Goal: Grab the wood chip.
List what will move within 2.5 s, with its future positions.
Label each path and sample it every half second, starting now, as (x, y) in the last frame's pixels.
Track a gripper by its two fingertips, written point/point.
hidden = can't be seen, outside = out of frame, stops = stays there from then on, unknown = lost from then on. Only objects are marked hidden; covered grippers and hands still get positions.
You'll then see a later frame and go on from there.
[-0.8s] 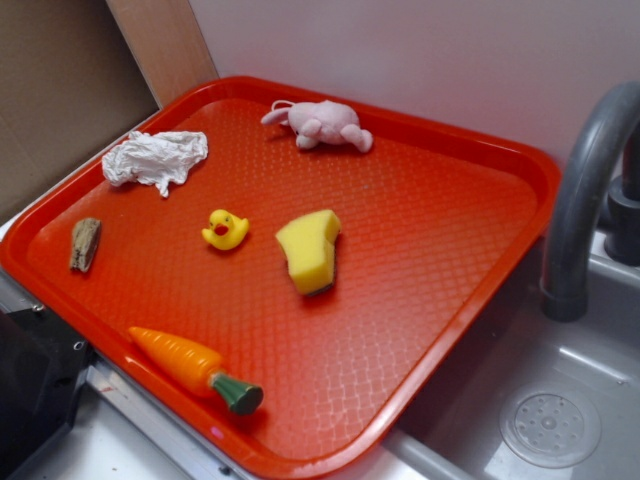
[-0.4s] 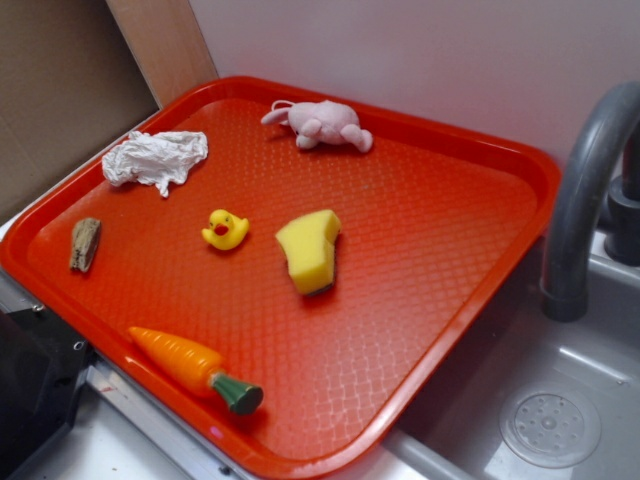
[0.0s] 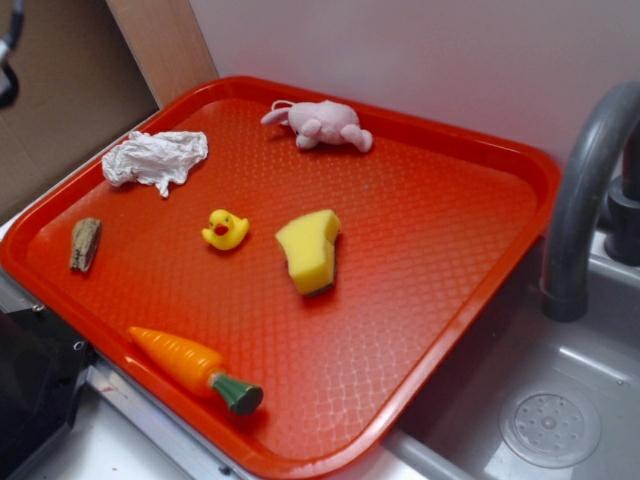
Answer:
brown wood chip: (85, 244) (85, 244) (85, 244) (85, 244) (88, 244) (117, 217)
robot's right gripper: outside outside/(27, 194) (36, 220)/(105, 207) (62, 249)/(126, 237) (78, 245)/(120, 239) (114, 215)/(137, 221)

